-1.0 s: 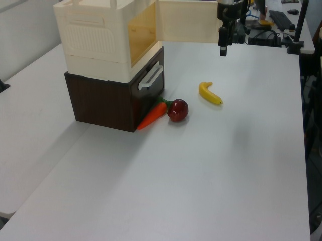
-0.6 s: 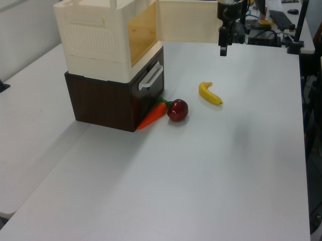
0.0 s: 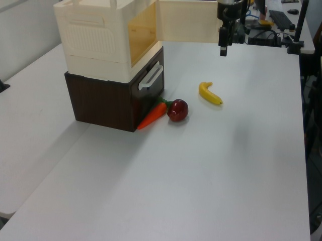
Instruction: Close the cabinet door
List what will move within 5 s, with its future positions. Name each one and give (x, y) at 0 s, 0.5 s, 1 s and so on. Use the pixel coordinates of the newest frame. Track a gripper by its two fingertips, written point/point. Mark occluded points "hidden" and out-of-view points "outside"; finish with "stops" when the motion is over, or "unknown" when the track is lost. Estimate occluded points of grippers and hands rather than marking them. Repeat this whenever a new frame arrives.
cream cabinet door with copper handle: (191, 21) (191, 21) (191, 21) (191, 21) (191, 21) (191, 21) (189, 24) (171, 33) (149, 34) (144, 33) (142, 32)
gripper: (228, 46)/(223, 56) (226, 54)/(225, 56) (225, 44)/(225, 44) outside outside outside (204, 6)/(204, 7) (179, 19)/(179, 19) (154, 21)/(154, 21) (149, 15)/(149, 15) (147, 19)/(147, 19)

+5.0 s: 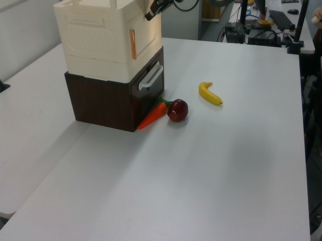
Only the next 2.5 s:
gripper: (147, 19)/(147, 19) (148, 23)/(148, 23) (184, 43)/(184, 43) (219, 46)/(219, 46) (227, 44)/(223, 52) (230, 39)/(224, 50)

